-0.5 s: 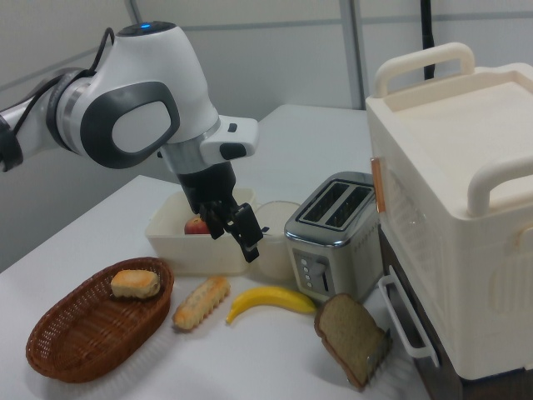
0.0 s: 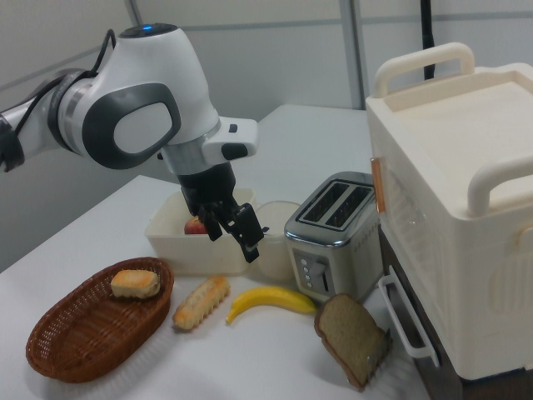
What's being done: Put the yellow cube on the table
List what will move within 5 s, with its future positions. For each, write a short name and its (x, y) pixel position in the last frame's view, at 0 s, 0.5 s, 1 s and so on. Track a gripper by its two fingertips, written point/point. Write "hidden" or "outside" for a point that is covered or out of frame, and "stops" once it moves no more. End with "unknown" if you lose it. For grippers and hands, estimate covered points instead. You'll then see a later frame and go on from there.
gripper: (253, 258)/(219, 239) (245, 258)/(212, 237) (237, 268)/(207, 245) (234, 269)/(214, 239) (275, 308)/(264, 273) outside/(377, 396) outside outside outside outside outside

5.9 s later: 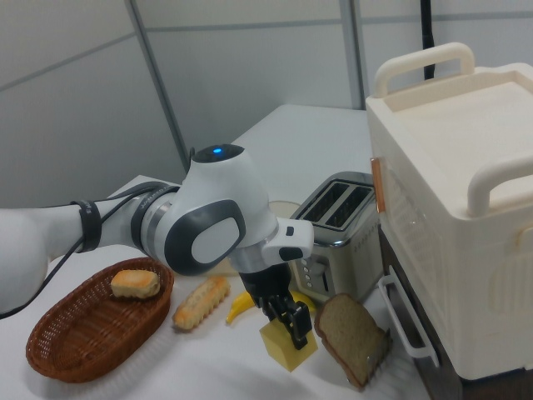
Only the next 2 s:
yellow cube: (289, 342) (301, 364) (313, 386) (318, 397) (318, 397)
gripper: (301, 345)/(282, 330) (308, 347)/(277, 323) (313, 316)/(282, 294) (246, 255)/(218, 238) (250, 258)/(221, 237)

